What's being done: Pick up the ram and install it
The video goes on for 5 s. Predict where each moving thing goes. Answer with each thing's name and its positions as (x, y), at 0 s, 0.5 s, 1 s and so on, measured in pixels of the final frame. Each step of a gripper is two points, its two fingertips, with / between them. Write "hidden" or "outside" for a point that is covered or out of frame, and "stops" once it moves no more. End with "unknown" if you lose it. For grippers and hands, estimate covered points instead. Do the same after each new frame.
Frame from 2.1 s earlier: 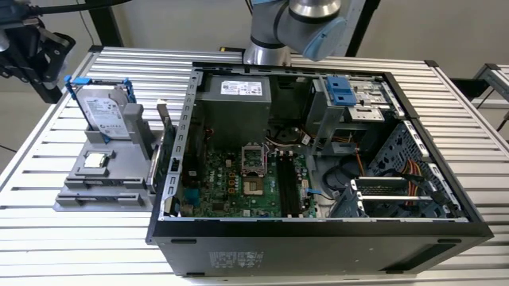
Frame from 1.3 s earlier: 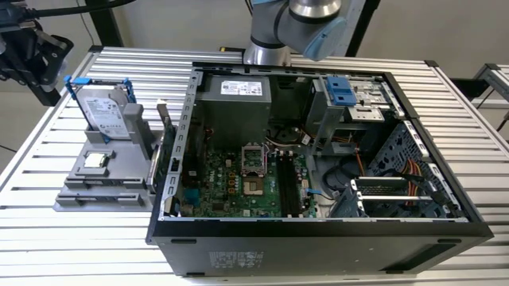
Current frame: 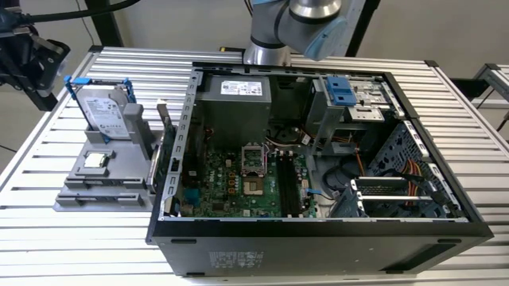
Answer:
gripper: (51, 106)/(51, 106) (50, 108)/(50, 108) (49, 109)/(49, 109) (48, 111)/(48, 111) (46, 114)/(46, 114) (46, 114)/(46, 114) (47, 115)/(47, 115) (47, 116)/(47, 116) (46, 118)/(46, 118) stops

